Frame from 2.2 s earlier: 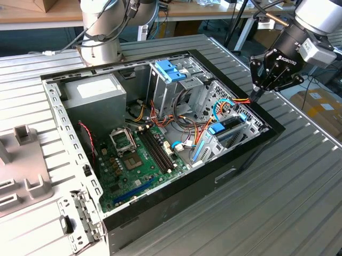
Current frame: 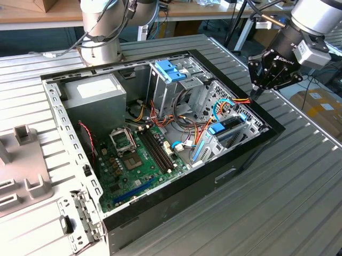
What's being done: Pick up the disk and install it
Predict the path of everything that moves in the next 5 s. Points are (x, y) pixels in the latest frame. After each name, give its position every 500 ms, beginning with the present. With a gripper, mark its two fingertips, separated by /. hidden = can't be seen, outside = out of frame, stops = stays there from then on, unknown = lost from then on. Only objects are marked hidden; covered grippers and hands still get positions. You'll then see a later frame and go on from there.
gripper: (254, 95)/(254, 95) (254, 95)/(254, 95) (251, 94)/(256, 96) (248, 93)/(260, 96) (247, 94)/(259, 97) (247, 95)/(259, 98) (247, 97)/(259, 100) (246, 98)/(258, 101) (248, 98)/(257, 100) (251, 99)/(254, 100) (251, 99)/(254, 100)

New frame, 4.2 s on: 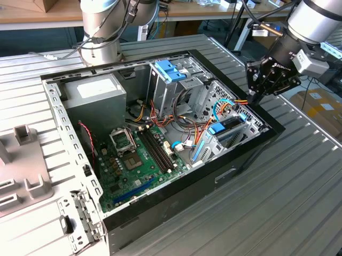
gripper: (250, 99)/(255, 100) (251, 99)/(254, 100) (251, 99)/(254, 100) (251, 97)/(254, 98) (250, 96)/(252, 97) (249, 96)/(252, 97) (248, 96)/(251, 97) (248, 97)/(250, 97) (246, 97)/(249, 98) stops

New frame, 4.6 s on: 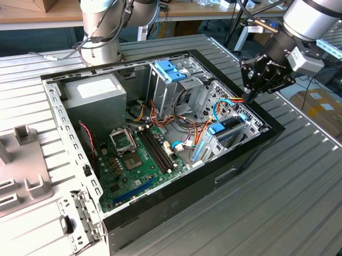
multicolored SATA cable bundle: (228, 103) (226, 103) (225, 104) (224, 104) (224, 104) (223, 105) (221, 106) (220, 106) (219, 106) stops
gripper: (246, 98)/(248, 98) (245, 98)/(247, 99) (243, 98)/(246, 99) (242, 99)/(245, 99) (241, 99)/(244, 100) (240, 100)/(243, 100) (239, 100)/(242, 101) (238, 101)/(240, 101) (236, 101)/(239, 102) stops

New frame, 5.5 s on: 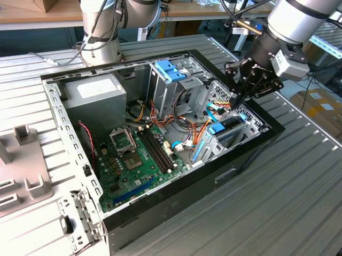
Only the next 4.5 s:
gripper: (233, 102)/(236, 103) (232, 103)/(235, 103) (230, 103)/(233, 104) (229, 104)/(232, 105) (227, 104)/(230, 105) stops

